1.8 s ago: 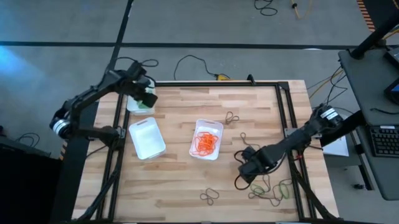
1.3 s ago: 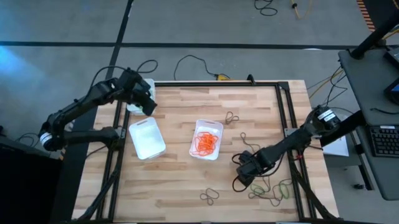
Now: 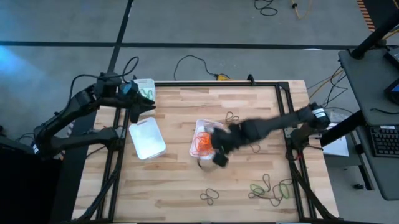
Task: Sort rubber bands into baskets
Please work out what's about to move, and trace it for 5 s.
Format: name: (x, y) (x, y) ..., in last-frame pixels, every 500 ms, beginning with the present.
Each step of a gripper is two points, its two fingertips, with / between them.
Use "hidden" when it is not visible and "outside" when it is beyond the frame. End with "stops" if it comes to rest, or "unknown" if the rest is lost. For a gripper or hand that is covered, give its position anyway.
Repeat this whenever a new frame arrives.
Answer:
robot's left gripper: (155, 103)/(156, 107) (155, 104)/(156, 108) (160, 108)/(161, 111) (164, 106)/(165, 109) (165, 99)/(167, 102) (170, 103)/(171, 107) (181, 102)/(182, 105) (190, 97)/(190, 101) (193, 96)/(192, 101) (193, 100)/(192, 107) (193, 103)/(193, 108)
robot's right gripper: (220, 150)/(220, 150) (201, 98)/(201, 98) (193, 93)/(193, 93) (190, 103)/(190, 103) (187, 104)/(192, 101) (201, 87)/(208, 80) (213, 79)/(221, 72) (229, 89)/(238, 82) (239, 100)/(248, 94) (238, 103)/(247, 98) (239, 103)/(247, 98)

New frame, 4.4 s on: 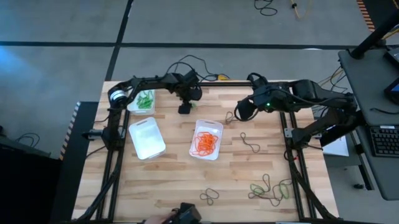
small coiled green rubber band: (193, 105) (193, 105) hidden hidden (147, 96) (144, 100) stops
green rubber band: (284, 191) (284, 191) (284, 191) (284, 191) (284, 191) (284, 191) (284, 191) (284, 191) (284, 191) (283, 191) (275, 189)
robot's left gripper: (193, 100)/(192, 107) (193, 103)/(192, 109) (193, 103)/(193, 103) (170, 80)/(170, 80) (149, 87)/(149, 87) (146, 93)/(148, 93) (143, 86)/(148, 89) (144, 81)/(150, 84) (143, 77)/(149, 80) (141, 77)/(146, 80) (153, 75)/(157, 78)
robot's right gripper: (239, 103)/(247, 98) (239, 102)/(247, 98) (240, 102)/(248, 97) (242, 106)/(249, 100) (239, 112)/(247, 106) (237, 122)/(245, 117) (243, 125)/(251, 120) (256, 183)/(264, 179) (276, 195)/(283, 192) (280, 190)/(282, 190) (277, 194)/(277, 194)

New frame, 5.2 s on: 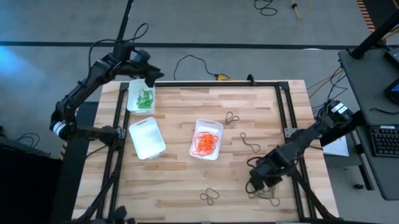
green rubber band: (272, 189) (263, 172) hidden hidden hidden (204, 108) (204, 108) (204, 108) hidden hidden hidden
black rubber band: (273, 190) (256, 161) (232, 123) (220, 113) (219, 114) (218, 114) (218, 114) (216, 114) (206, 113) (196, 111) (196, 111)
robot's left gripper: (160, 71)/(164, 75) (172, 78)/(174, 83) (182, 83)/(183, 88) (185, 88)/(187, 93) (189, 95)/(191, 99) (197, 104)/(197, 109) (199, 105)/(200, 110) (197, 107)/(197, 107) (197, 98)/(197, 98) (177, 94)/(177, 94) (144, 98)/(144, 98)
robot's right gripper: (271, 188)/(271, 188) (254, 152)/(254, 152) (221, 107)/(221, 107) (203, 106)/(204, 104) (213, 104)/(217, 98) (221, 101)/(226, 94) (223, 103)/(228, 97) (223, 103)/(228, 97) (223, 103)/(228, 96) (224, 105)/(229, 99) (224, 109)/(229, 102)

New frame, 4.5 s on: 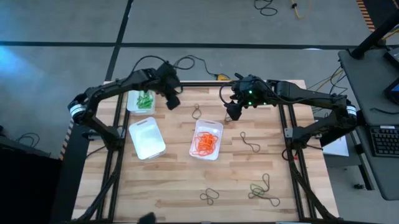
green rubber band: (257, 189) (257, 189) (257, 189) hidden hidden hidden hidden hidden hidden hidden (196, 96)
robot's left gripper: (177, 94)/(177, 94) (144, 98)/(144, 98) (141, 95)/(144, 97) (140, 89)/(144, 93) (162, 95)/(163, 98) (167, 105)/(167, 108) (168, 104)/(168, 107) (174, 97)/(175, 100) (178, 99)/(179, 102) (180, 101)/(182, 103) (184, 100)/(187, 102)
robot's right gripper: (224, 105)/(229, 99) (224, 109)/(229, 102) (224, 121)/(229, 116) (240, 157)/(247, 154) (250, 189)/(259, 188) (249, 189)/(257, 186) (256, 186)/(257, 185) (242, 153)/(242, 153) (211, 104)/(211, 104) (197, 97)/(197, 97) (198, 95)/(203, 92)

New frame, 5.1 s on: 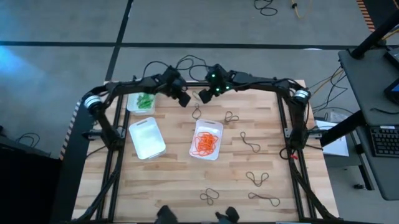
green rubber band: (196, 96) (196, 96) (194, 97) (192, 99) (190, 100) (190, 100) (190, 100) hidden (190, 99) (145, 94) (145, 98)
robot's left gripper: (187, 97)/(189, 99) (192, 94)/(192, 98) (192, 95)/(193, 98) (192, 99)/(192, 99) (186, 92)/(186, 92) (188, 99)/(188, 103) (186, 96)/(189, 104) (187, 99)/(187, 100) (185, 99)/(185, 99) (160, 86)/(160, 86) (142, 95)/(142, 95)
robot's right gripper: (200, 96)/(206, 93) (213, 97)/(220, 91) (213, 105)/(220, 99) (220, 106)/(227, 100) (228, 100)/(235, 93) (226, 105)/(235, 98) (227, 101)/(237, 95) (231, 97)/(241, 90) (238, 91)/(248, 85) (233, 103)/(242, 96) (233, 109)/(240, 101)

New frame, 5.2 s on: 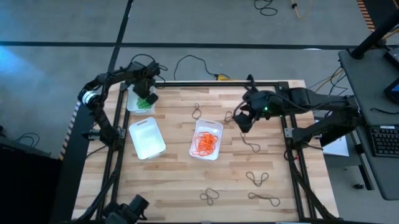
black rubber band: (196, 111) (196, 111) (196, 111) (196, 111) (196, 111) (196, 111) (196, 111) hidden hidden (147, 151) (147, 150)
robot's left gripper: (141, 97)/(142, 97) (148, 91)/(152, 95) (181, 82)/(184, 85) (191, 100)/(194, 102) (194, 104)/(197, 106) (196, 103)/(198, 105) (195, 106)/(195, 106) (193, 102)/(193, 102) (161, 124)/(161, 124) (139, 142)/(139, 142) (142, 143)/(143, 144)
robot's right gripper: (232, 117)/(239, 109) (233, 133)/(241, 126) (235, 140)/(242, 134) (236, 145)/(243, 138) (237, 149)/(244, 142) (237, 149)/(244, 142) (240, 155)/(246, 147) (241, 156)/(246, 146) (241, 156)/(246, 145) (240, 151)/(244, 140) (240, 150)/(244, 139)

